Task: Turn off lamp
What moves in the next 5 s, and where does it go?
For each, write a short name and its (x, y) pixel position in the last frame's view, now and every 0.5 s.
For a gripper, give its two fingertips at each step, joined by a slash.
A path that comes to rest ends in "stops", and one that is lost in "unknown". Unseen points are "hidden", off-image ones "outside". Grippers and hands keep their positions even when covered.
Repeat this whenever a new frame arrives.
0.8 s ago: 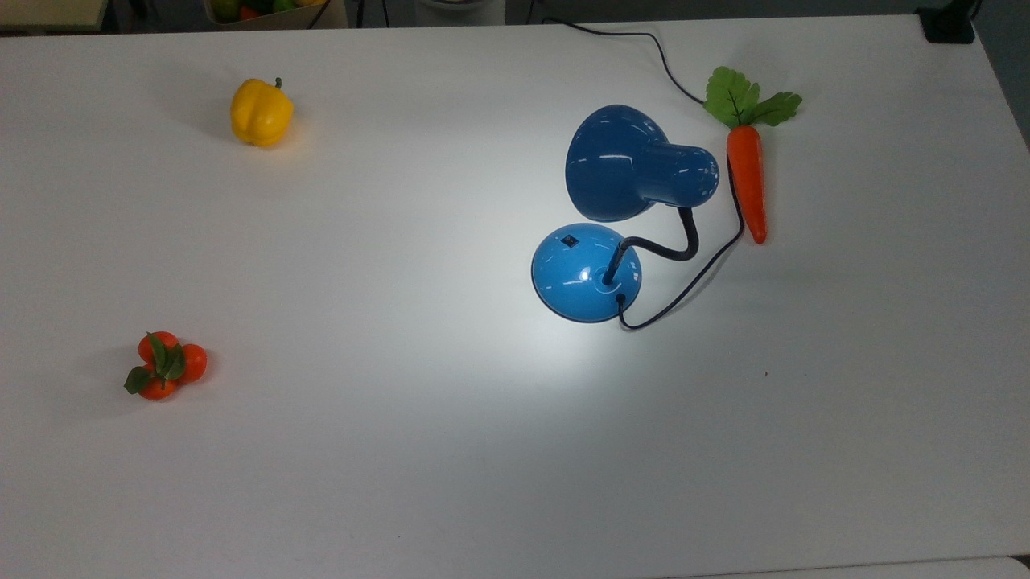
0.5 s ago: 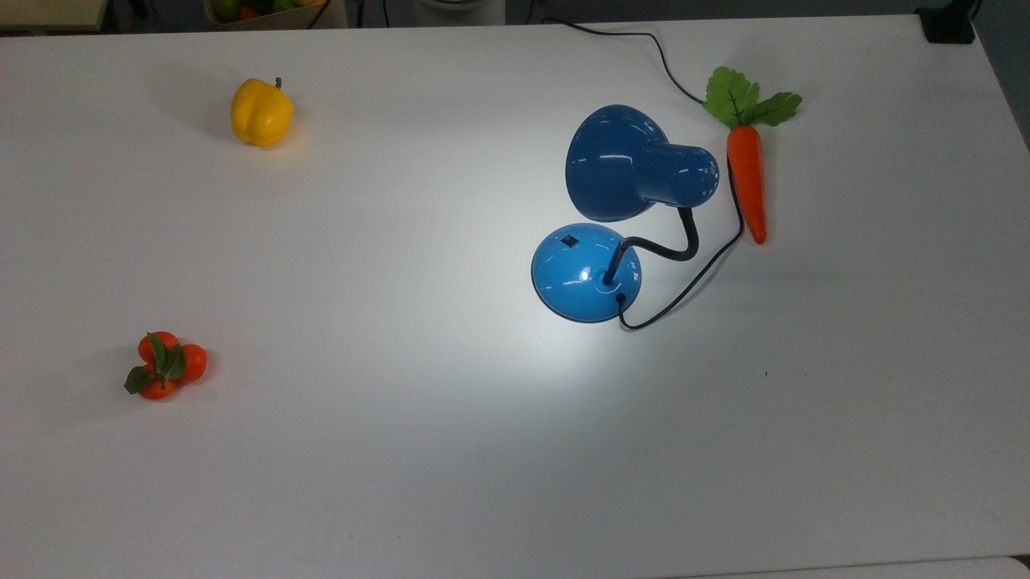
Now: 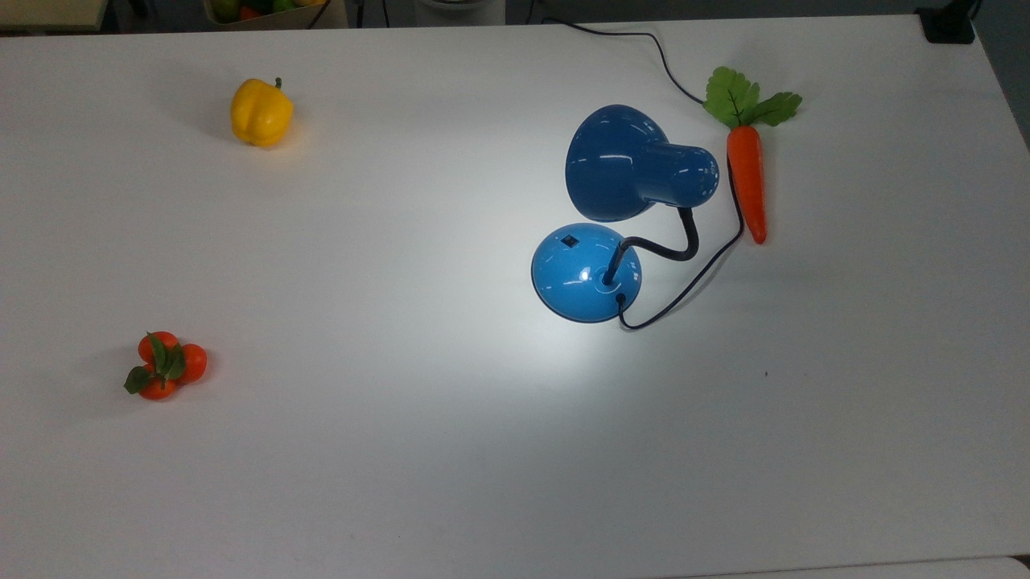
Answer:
gripper: outside/(356, 6) outside/(351, 9) (317, 12)/(318, 12) (356, 39)/(357, 39) (439, 117)/(440, 117) (500, 167)/(501, 167) (521, 201)/(522, 201) (534, 223)/(535, 223) (557, 227)/(558, 227) (565, 246)/(565, 245) (567, 247)/(567, 247)

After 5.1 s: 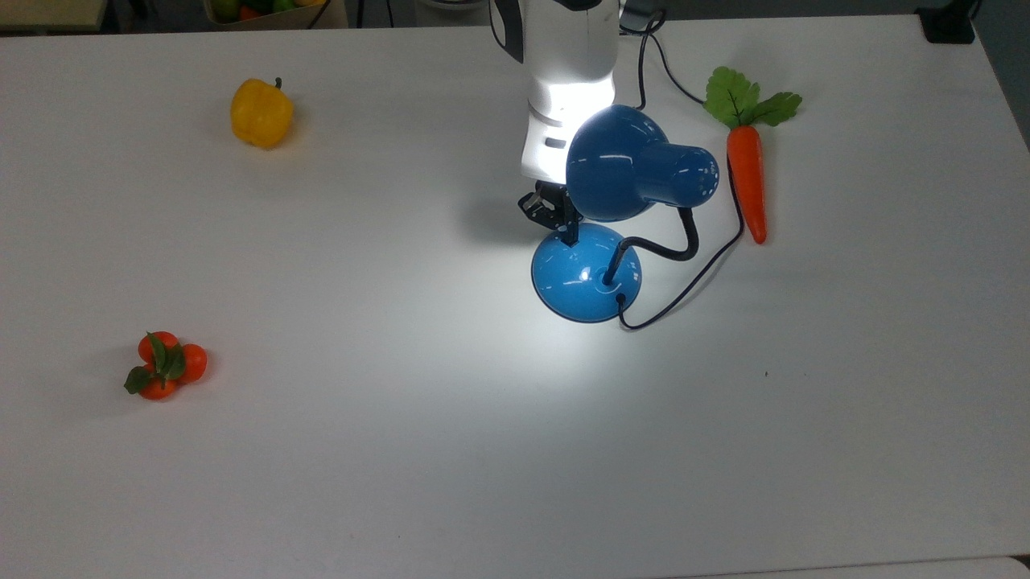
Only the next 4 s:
gripper: (572, 244)/(572, 243) (576, 242)/(576, 241) (571, 238)/(572, 238) (569, 239)/(570, 239) (567, 240)/(568, 239) (553, 234)/(554, 234) (485, 197)/(485, 197) (398, 130)/(399, 130) (341, 55)/(342, 55)

